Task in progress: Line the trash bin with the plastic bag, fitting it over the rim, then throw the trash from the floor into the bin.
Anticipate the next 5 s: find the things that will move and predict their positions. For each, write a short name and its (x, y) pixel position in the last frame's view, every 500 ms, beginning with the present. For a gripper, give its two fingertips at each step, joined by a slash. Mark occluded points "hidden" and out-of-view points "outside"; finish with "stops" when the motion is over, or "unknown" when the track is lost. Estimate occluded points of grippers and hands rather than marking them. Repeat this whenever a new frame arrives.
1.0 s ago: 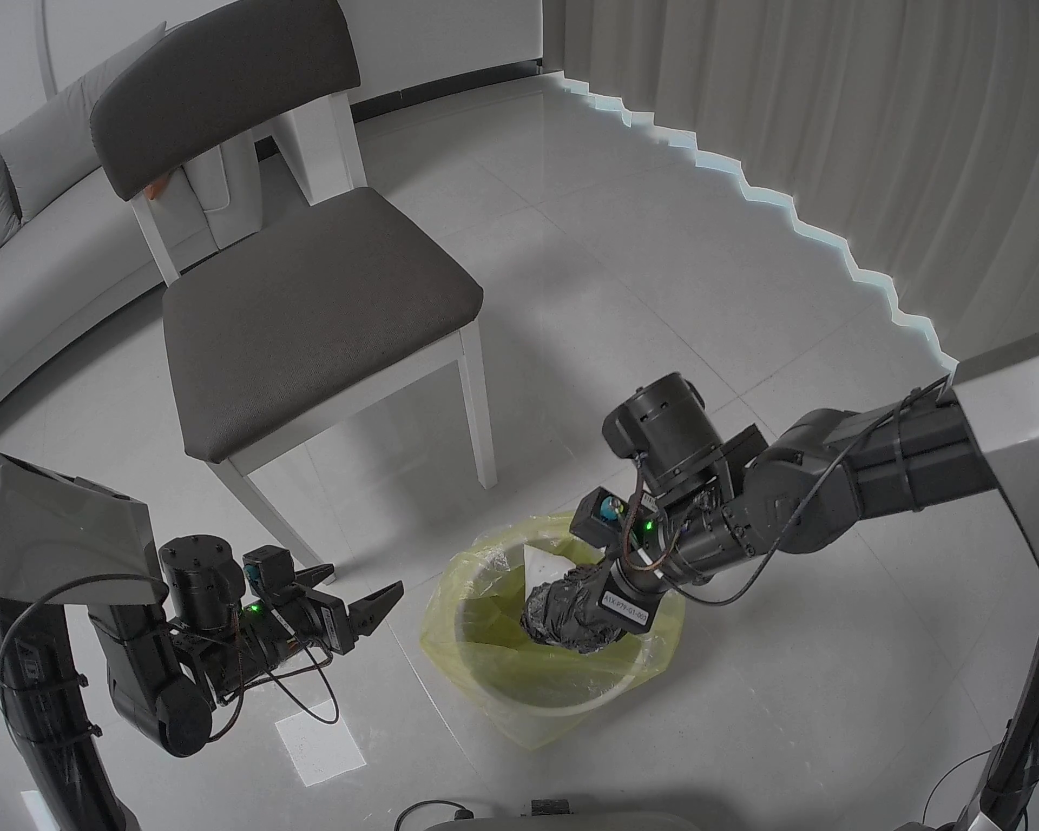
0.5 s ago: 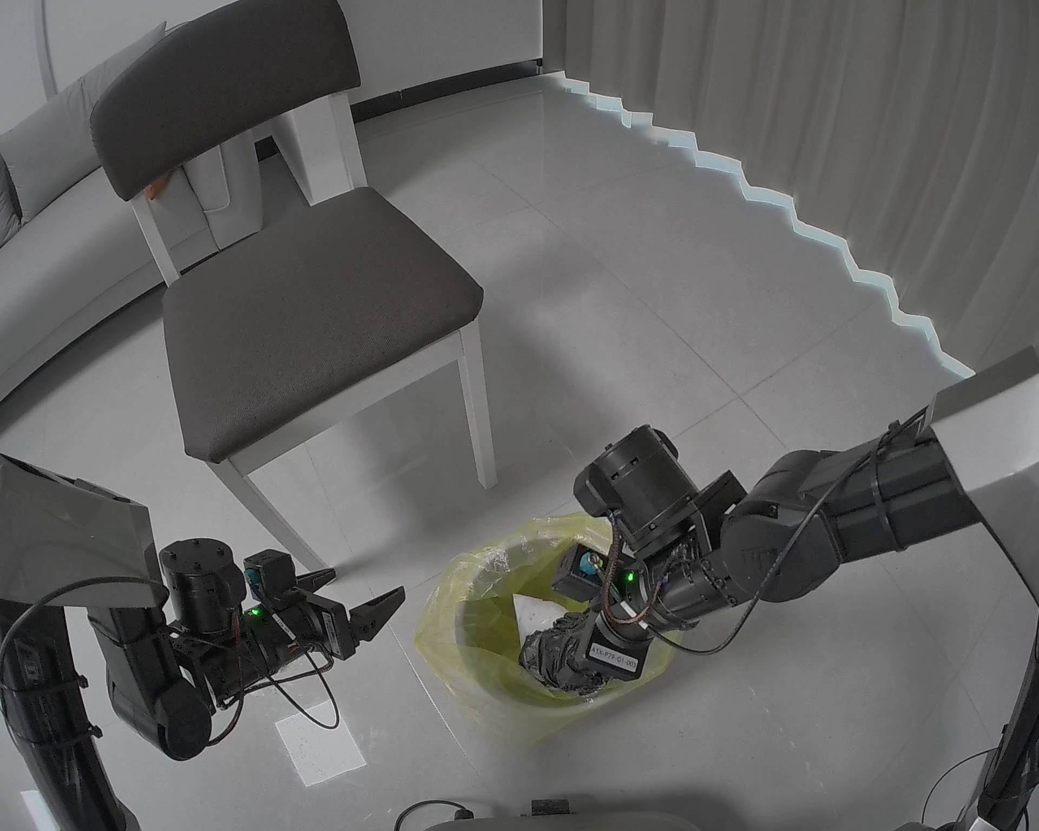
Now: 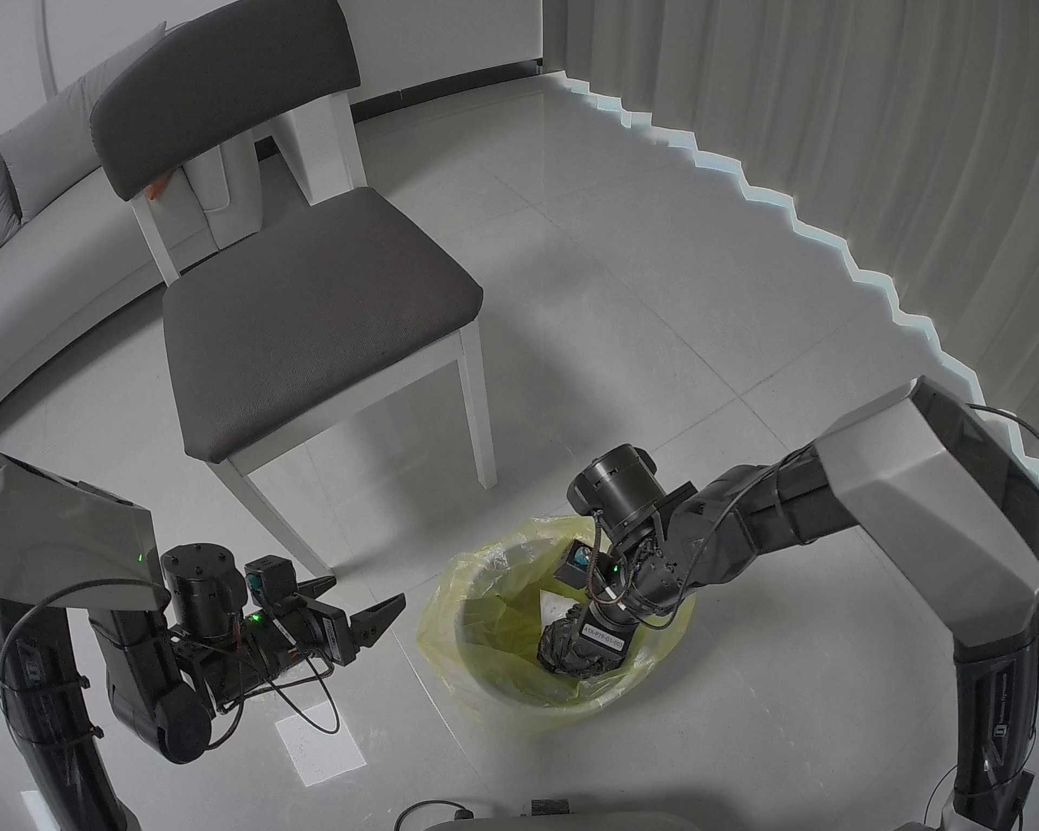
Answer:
crumpled black plastic trash: (575, 646) (554, 653) (542, 657) stops
white paper scrap: (562, 615) (561, 634) (560, 646) stops
robot's left gripper: (337, 584)/(403, 604) (346, 595)/(412, 616) (367, 604)/(431, 622) (377, 596)/(439, 612) (380, 586)/(440, 602) (385, 592)/(443, 610) (379, 566)/(437, 583) (315, 512)/(373, 520) (180, 425)/(235, 431) (90, 516)/(131, 554) (66, 690)/(139, 732)
robot's right gripper: (583, 619)/(585, 615) (556, 636)/(581, 587) (652, 601)/(695, 538) (664, 607)/(705, 554) (655, 618)/(695, 567) (697, 568)/(741, 512) (747, 540)/(795, 478) (804, 493)/(864, 440) (967, 499)/(1022, 453) (1025, 634)/outside (981, 693)/(1036, 647)

